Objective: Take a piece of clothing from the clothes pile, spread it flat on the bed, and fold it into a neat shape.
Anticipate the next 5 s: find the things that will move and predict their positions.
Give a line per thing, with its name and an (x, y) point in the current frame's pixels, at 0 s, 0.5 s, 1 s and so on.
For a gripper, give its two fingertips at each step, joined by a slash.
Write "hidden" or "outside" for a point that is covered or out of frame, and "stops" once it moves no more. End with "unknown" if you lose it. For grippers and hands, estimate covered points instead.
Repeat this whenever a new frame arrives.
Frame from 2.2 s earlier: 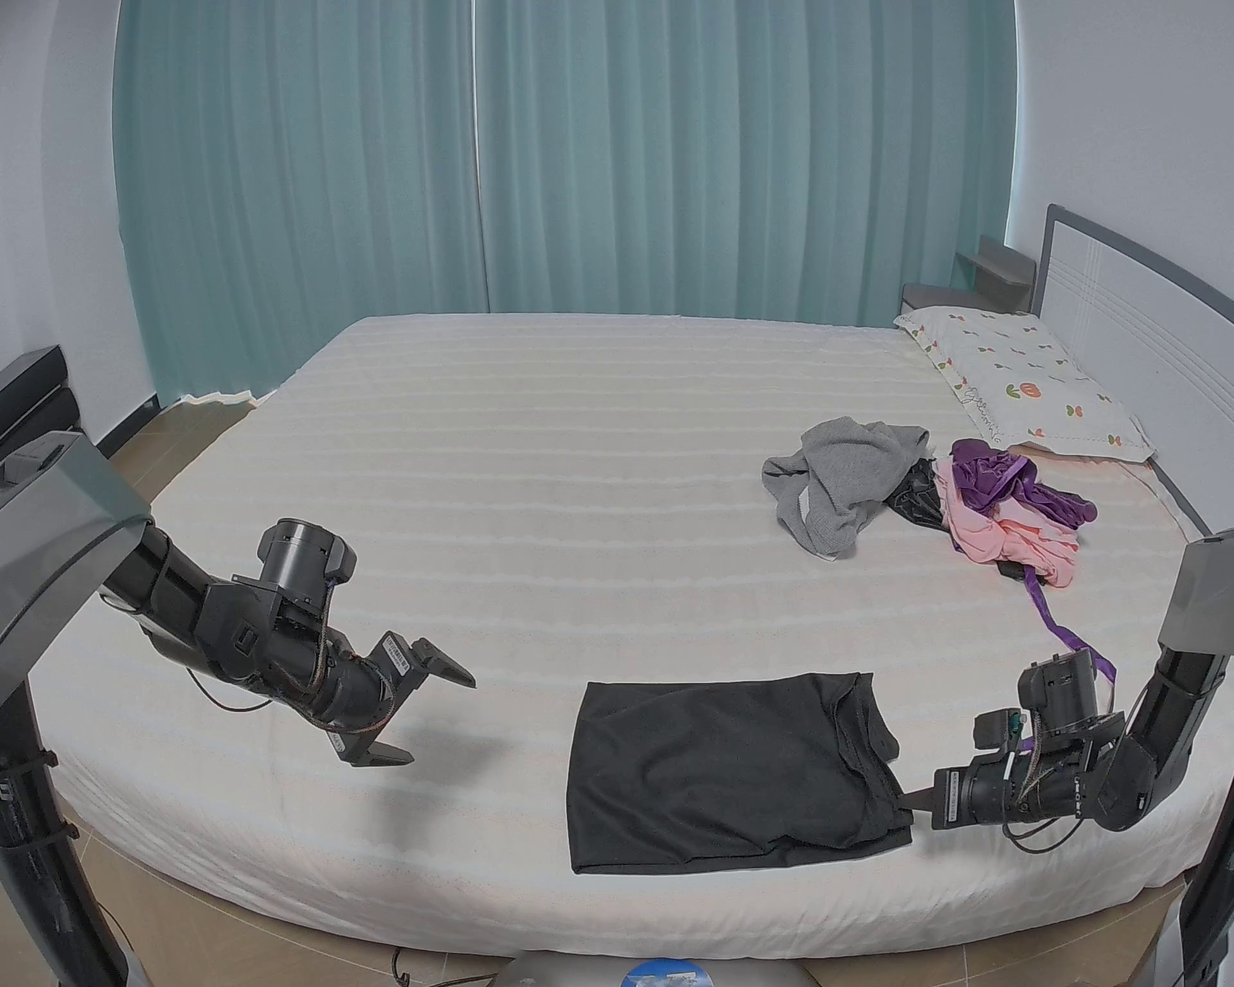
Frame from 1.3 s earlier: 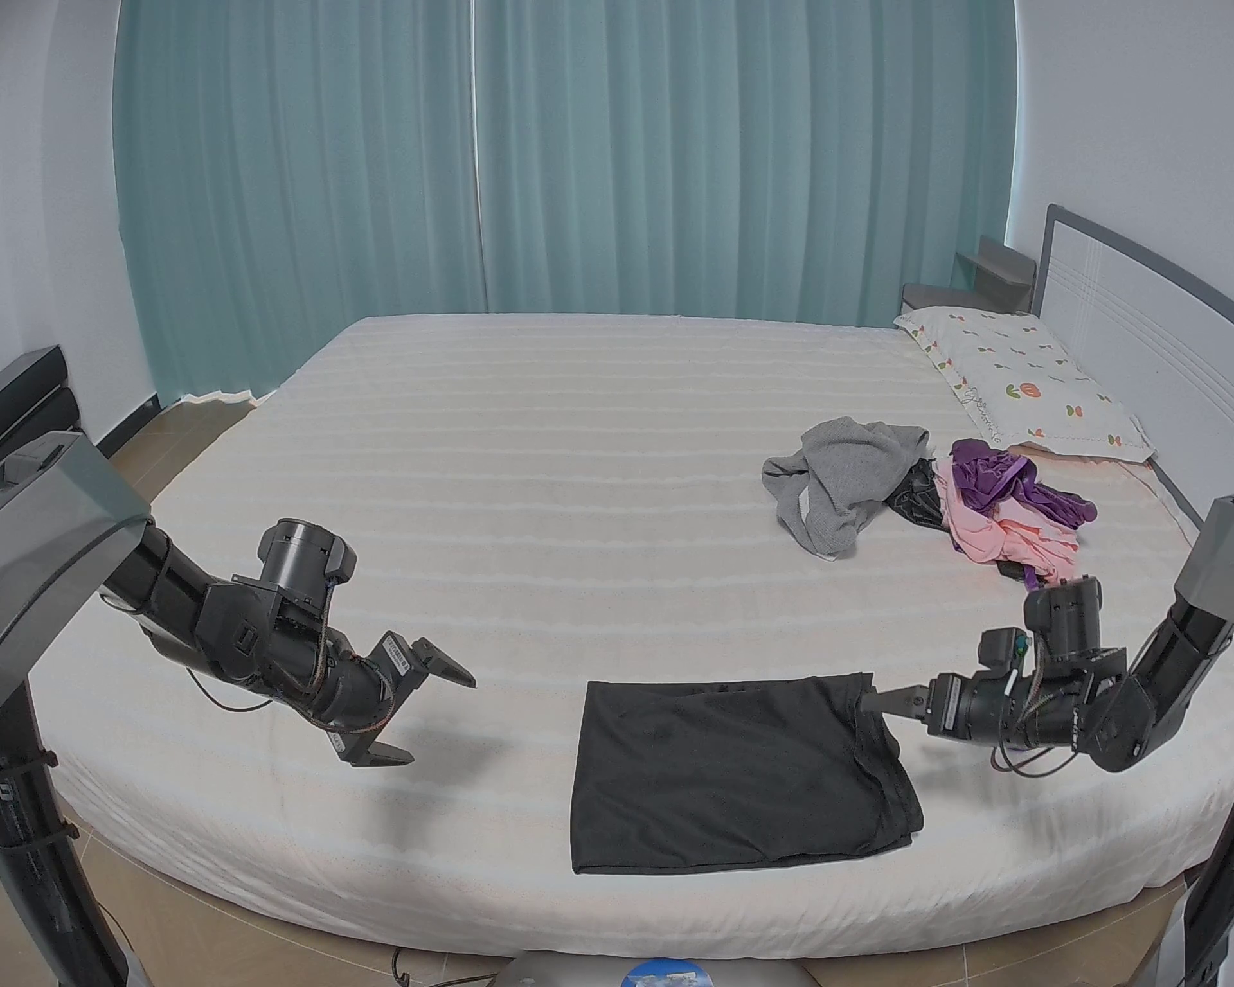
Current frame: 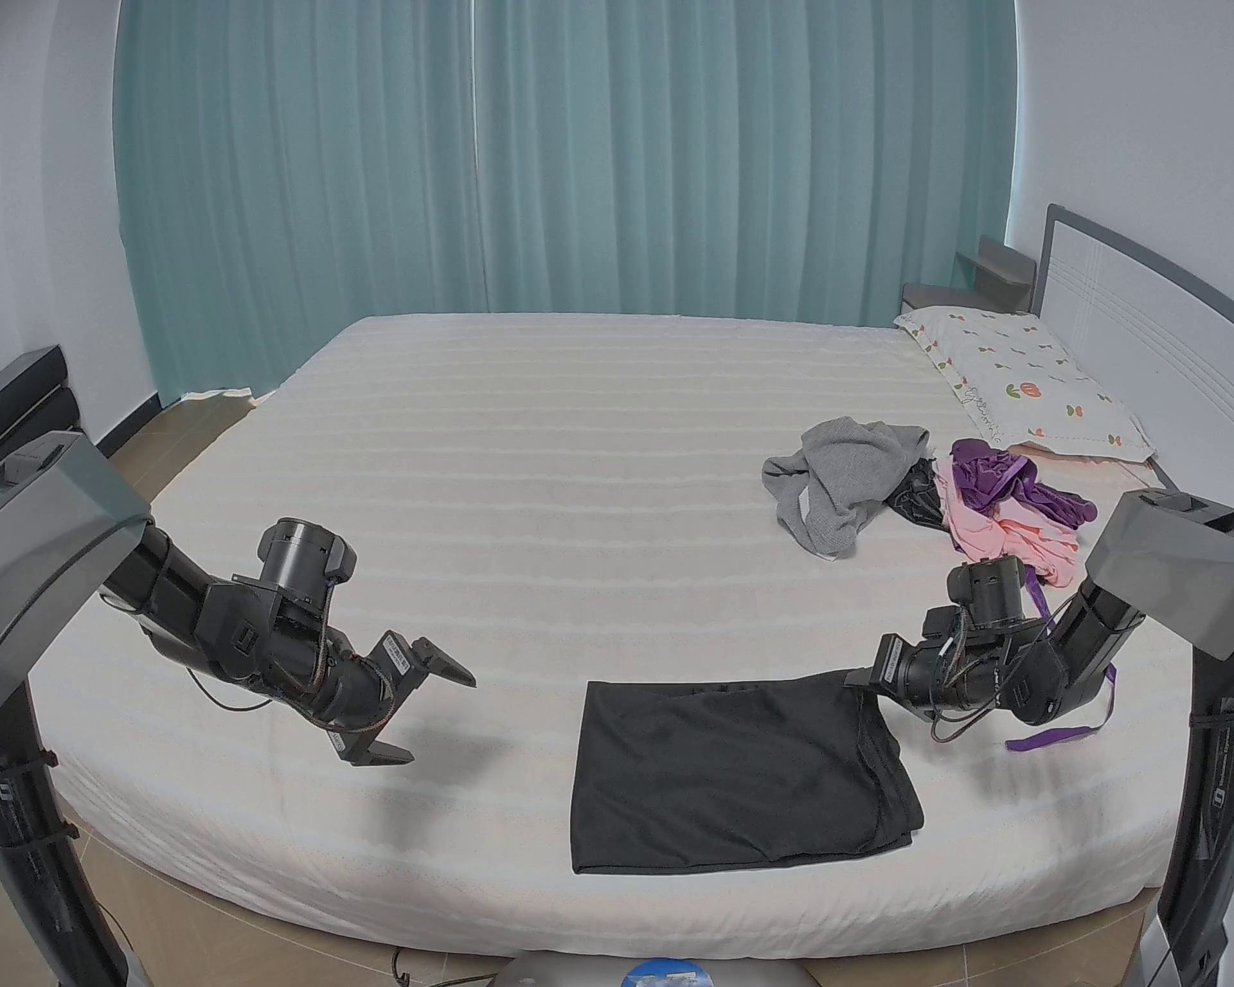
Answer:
robot's right gripper: (850, 682)/(853, 684) (876, 666)/(879, 669) (859, 652)/(911, 690) (868, 785)/(926, 797) (898, 818)/(907, 818) (917, 825)/(921, 825) (885, 776)/(942, 783) (854, 657)/(905, 689) (828, 652)/(879, 686) (854, 676)/(862, 682) (876, 673)/(879, 675)

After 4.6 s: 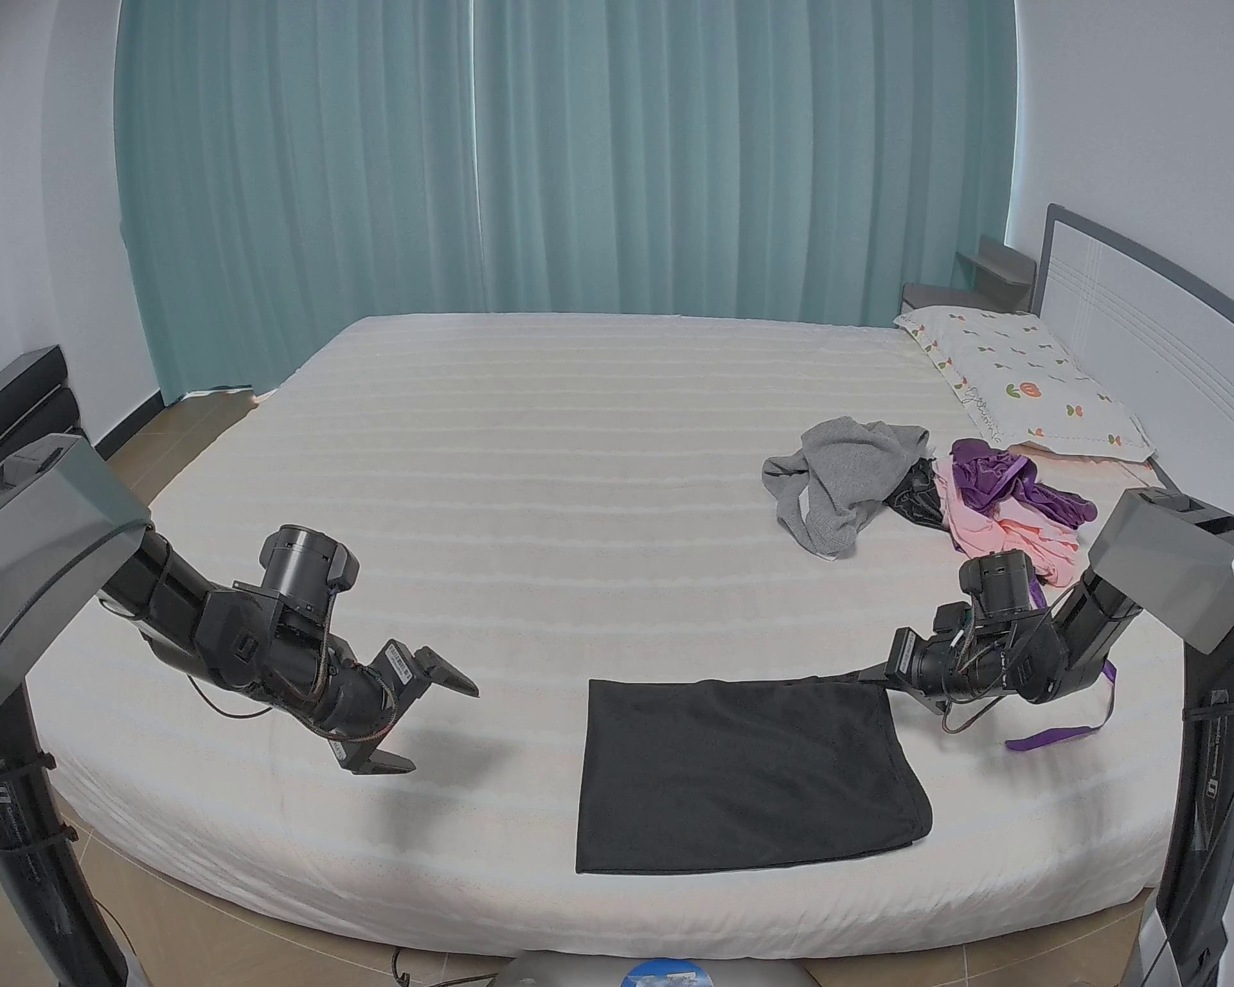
black folded garment: (748, 775) (750, 773) (750, 773) (750, 773) (750, 773) (750, 765) (762, 748) (712, 750) (660, 758) (640, 763) (640, 763)
robot's left gripper: (413, 766)/(475, 695) (413, 766)/(474, 696) (413, 766)/(475, 696) (413, 766)/(474, 696) (414, 766)/(475, 696) (422, 771)/(486, 701) (432, 775)/(497, 705) (440, 774)/(507, 705) (435, 766)/(504, 703) (442, 754)/(515, 721) (459, 755)/(535, 727)
robot's right gripper: (862, 679)/(865, 681) (878, 672)/(881, 674) (881, 676)/(884, 678) (883, 682)/(885, 683) (858, 661)/(906, 698) (867, 645)/(914, 686) stops

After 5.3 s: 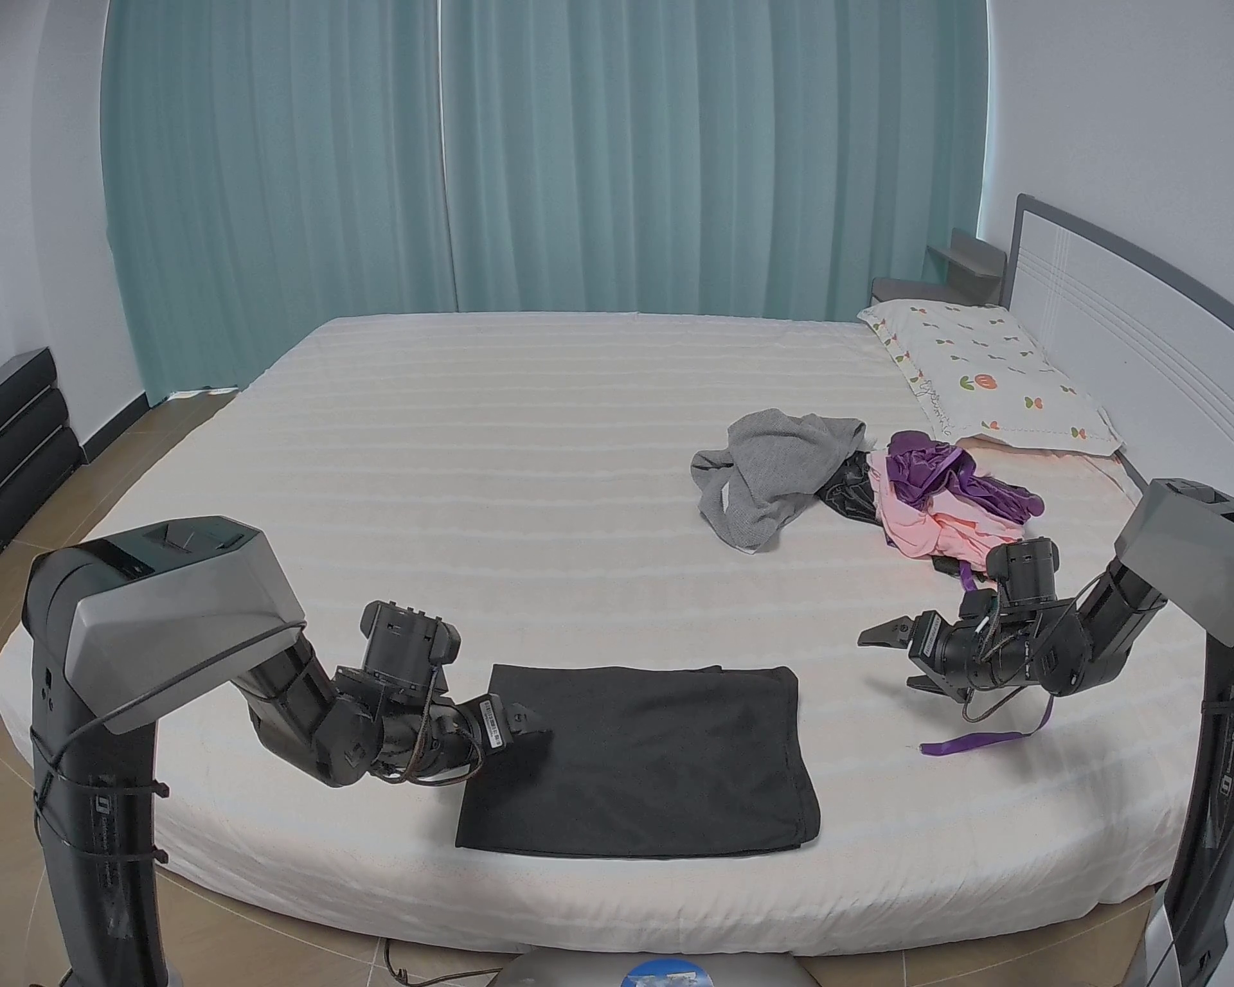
robot's left gripper: (466, 753)/(541, 727) (500, 741)/(506, 738) (498, 746)/(503, 744) (497, 745)/(502, 743) (491, 744)/(496, 742) (479, 742)/(484, 739) (474, 744)/(479, 741) (474, 744)/(479, 742) (448, 765)/(518, 726) (449, 757)/(519, 711) (445, 724)/(504, 659)

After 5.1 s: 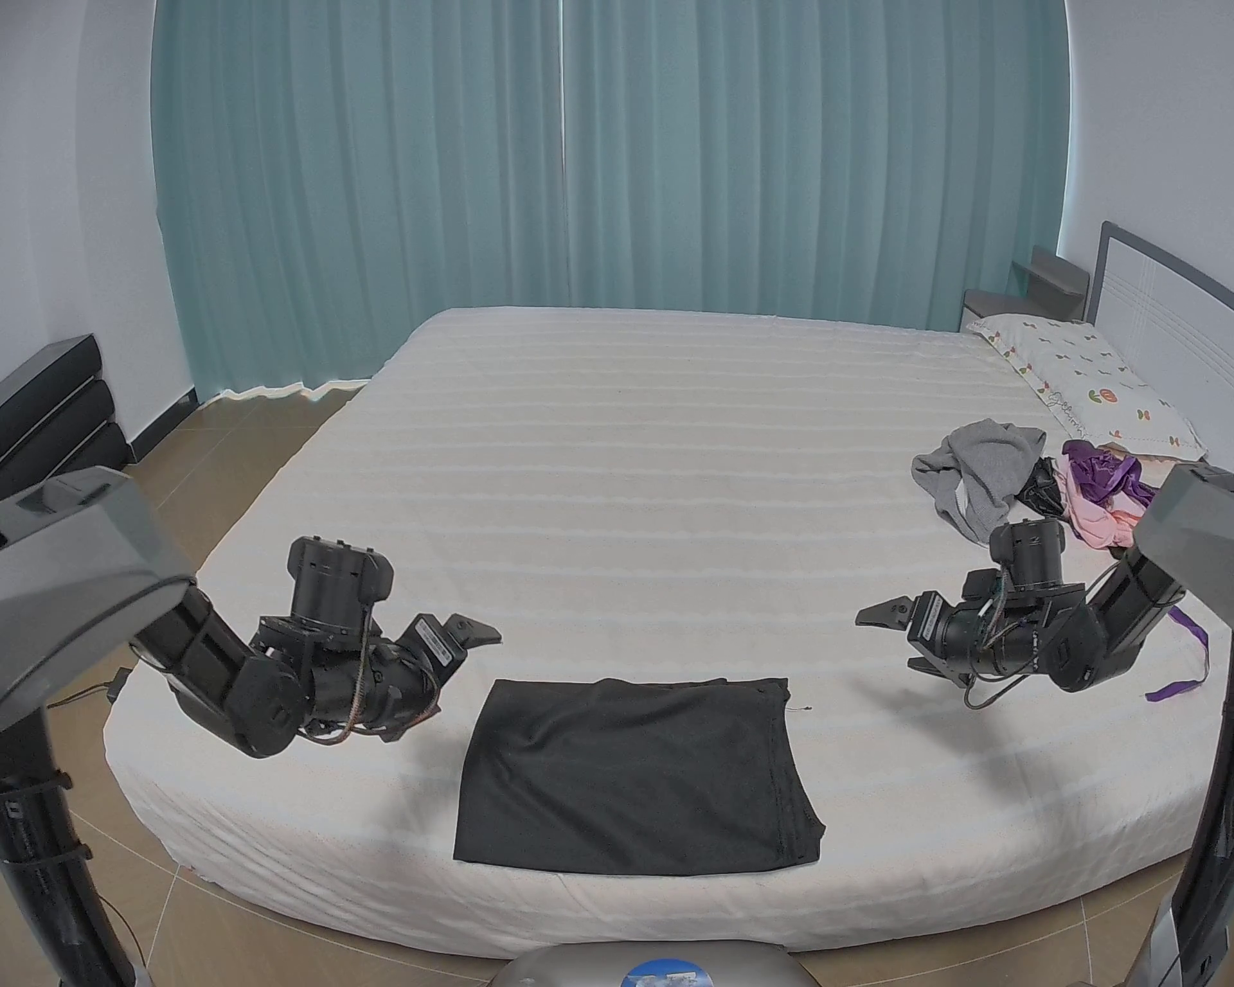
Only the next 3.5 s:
robot's left gripper: (437, 708)/(496, 641) (327, 603)/(394, 526) (91, 621)/(155, 565) outside/(7, 729) outside/(31, 812) (24, 802)/(104, 835) (59, 821)/(145, 869) (60, 822)/(147, 870)
robot's right gripper: (860, 621)/(910, 663) (965, 540)/(1016, 585) (1119, 642)/(1166, 630) (1136, 848)/(1199, 785) (1175, 821)/outside (1150, 843)/(1218, 791) (1160, 831)/(1227, 782) (1152, 837)/(1219, 788)

